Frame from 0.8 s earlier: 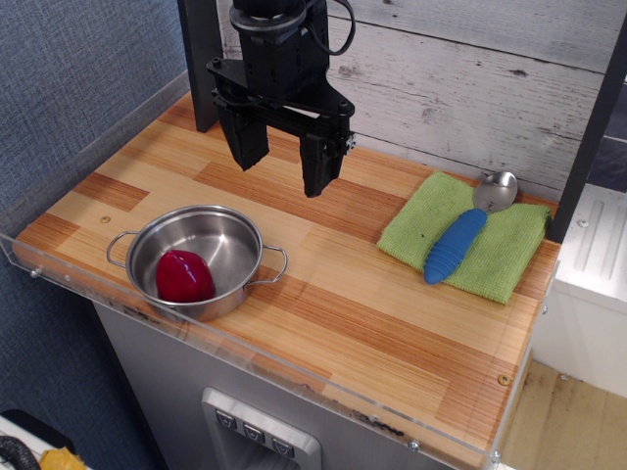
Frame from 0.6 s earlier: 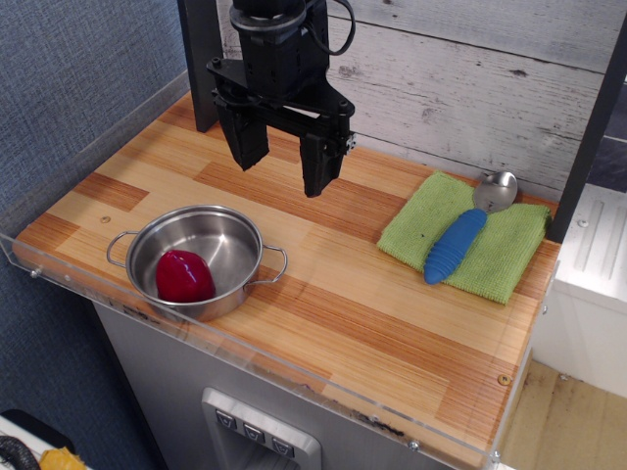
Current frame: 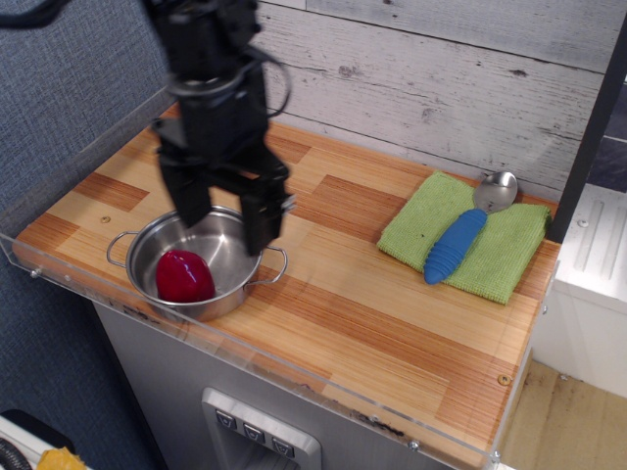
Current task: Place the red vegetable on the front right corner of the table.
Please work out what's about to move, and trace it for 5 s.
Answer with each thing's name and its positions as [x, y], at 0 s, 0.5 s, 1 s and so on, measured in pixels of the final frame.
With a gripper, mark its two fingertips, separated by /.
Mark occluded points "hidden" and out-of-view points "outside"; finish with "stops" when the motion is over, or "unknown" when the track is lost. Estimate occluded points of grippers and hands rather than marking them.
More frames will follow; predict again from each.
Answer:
red vegetable: [184, 278] [184, 278] [184, 278] [194, 278] [258, 282] [322, 287] [386, 291] [420, 346] [420, 361] stops
black robot gripper: [196, 221]/[257, 252] [149, 252]/[206, 285] [142, 253]/[198, 282] [172, 267]/[218, 287] [236, 268]/[284, 291] [300, 270]/[350, 295] [363, 271]/[416, 299] [400, 324]/[451, 358] [391, 334]/[451, 377] [357, 299]/[425, 346] [315, 244]/[388, 287]

